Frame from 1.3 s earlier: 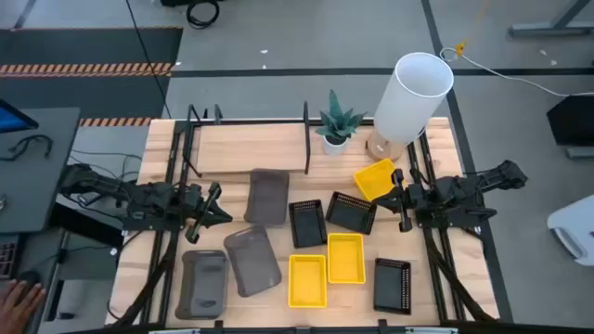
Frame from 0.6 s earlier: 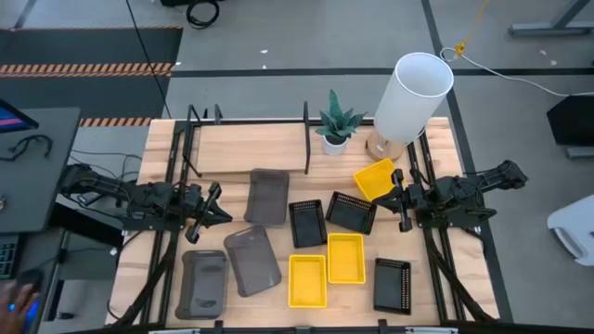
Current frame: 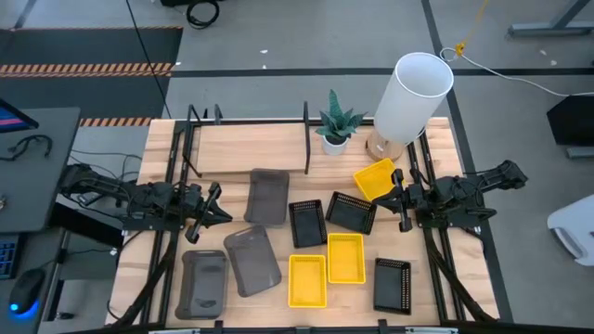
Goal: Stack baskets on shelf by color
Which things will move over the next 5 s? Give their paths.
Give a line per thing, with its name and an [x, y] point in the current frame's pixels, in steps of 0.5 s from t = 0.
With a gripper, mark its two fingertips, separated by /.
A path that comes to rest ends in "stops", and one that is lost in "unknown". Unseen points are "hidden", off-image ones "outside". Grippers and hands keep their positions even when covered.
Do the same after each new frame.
robot's right gripper: [371, 201]/[371, 200] [371, 201]/[371, 200] [372, 195]/[372, 194] [382, 169]/[382, 168] [381, 172]/[381, 172] [372, 186]/[372, 186] [358, 199]/[358, 198] [361, 191]/[365, 184] [355, 187]/[361, 180] [357, 187]/[361, 182] [362, 187]/[362, 187]

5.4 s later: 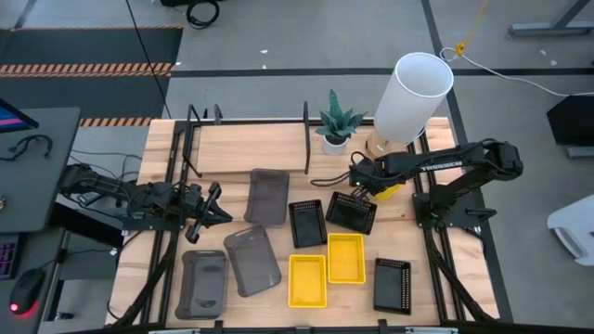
yellow basket: [380, 178] [365, 209] [350, 239] [339, 263] [344, 260] [348, 257] [348, 255] stops
robot's right gripper: [369, 186]/[369, 185] [348, 202]/[349, 201] [329, 253]/[329, 252] [332, 289]/[332, 288] [340, 279]/[340, 278] [341, 280]/[342, 275] [342, 278]/[345, 270] [346, 275]/[349, 267] [328, 283]/[329, 274] [338, 267]/[341, 260] [315, 284]/[317, 276]

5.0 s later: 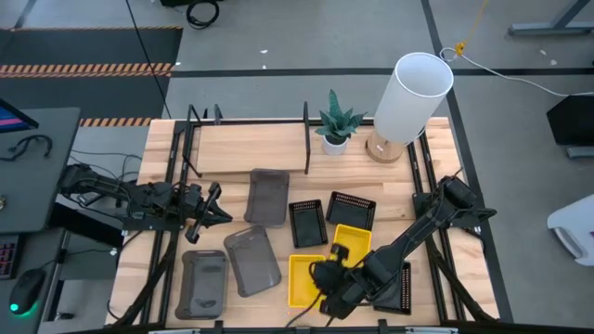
yellow basket: [307, 281] [307, 281] [307, 280] [308, 279] [308, 278] [336, 260] [354, 249] [351, 251] stops
robot's right gripper: [315, 284]/[317, 276] [301, 312]/[302, 303] [302, 313]/[302, 302] [307, 304]/[308, 296] [309, 304]/[309, 304] [333, 286]/[333, 286] [349, 273]/[349, 273] [345, 275]/[347, 270] [339, 279]/[343, 266] [339, 283]/[343, 268] [341, 277]/[343, 270]

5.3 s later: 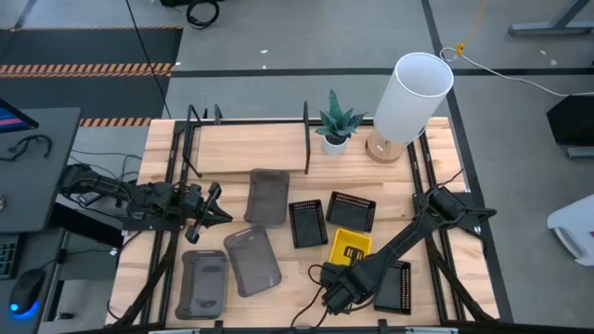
yellow basket: [348, 255] [330, 247] [298, 215] [281, 170] [277, 139] [281, 134] [284, 137] [287, 138] stops
yellow basket: [348, 255] [330, 247] [298, 215] [281, 171] [277, 140] [281, 135] [284, 138] [287, 139] stops
yellow basket: [348, 255] [330, 247] [298, 215] [281, 169] [277, 138] [281, 133] [284, 136] [287, 137] stops
robot's right gripper: [341, 280]/[341, 279] [325, 281]/[325, 281] [292, 239]/[292, 239] [277, 194]/[277, 193] [274, 155]/[274, 154] [277, 157]/[277, 157] [281, 159]/[281, 158] [282, 161]/[282, 156] [276, 161]/[276, 152] [291, 197]/[290, 187] [321, 216]/[320, 207]

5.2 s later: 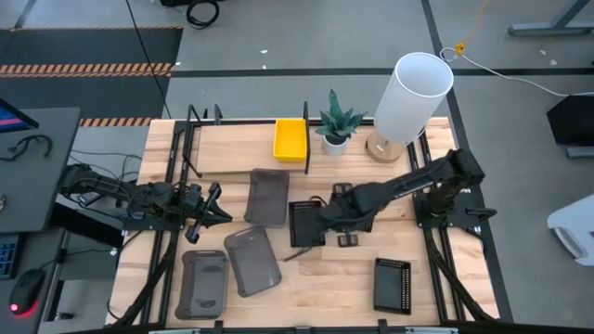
black basket: [351, 212] [351, 212] [353, 210] [357, 213] [366, 233] [386, 270] [393, 285] [394, 284] [392, 276] [377, 253] [367, 243]
black basket: [393, 286] [393, 286] [393, 286] [393, 286] [393, 286] [393, 286] [393, 286] [393, 284] [392, 276] [377, 254] [367, 244]
robot's right gripper: [337, 222]/[336, 212] [375, 227]/[368, 216] [374, 226]/[366, 219] [368, 227]/[368, 227] [369, 259]/[368, 258] [397, 302]/[397, 301] [400, 317]/[400, 317] [389, 310]/[389, 309] [387, 303]/[388, 302] [370, 275]/[370, 275] [362, 265]/[362, 258]

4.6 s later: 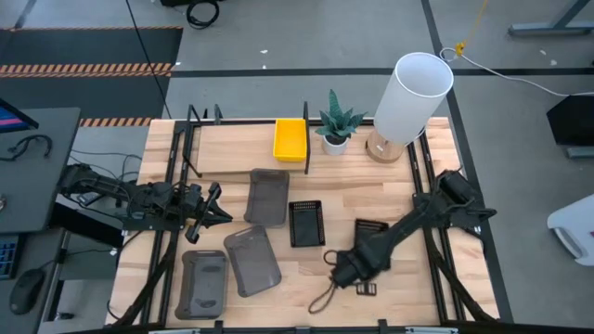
black basket: [306, 224] [306, 224] [306, 224] [306, 224] [306, 224] [306, 224] [306, 223] [309, 219] [340, 219] [361, 226] [366, 231]
robot's right gripper: [366, 269]/[366, 268] [364, 267]/[364, 258] [360, 254]/[361, 239] [343, 261]/[343, 246] [311, 252]/[312, 238] [298, 249]/[298, 236] [303, 247]/[303, 238] [306, 242]/[306, 241] [327, 241]/[327, 240] [352, 248]/[352, 248] [354, 252]/[355, 251]

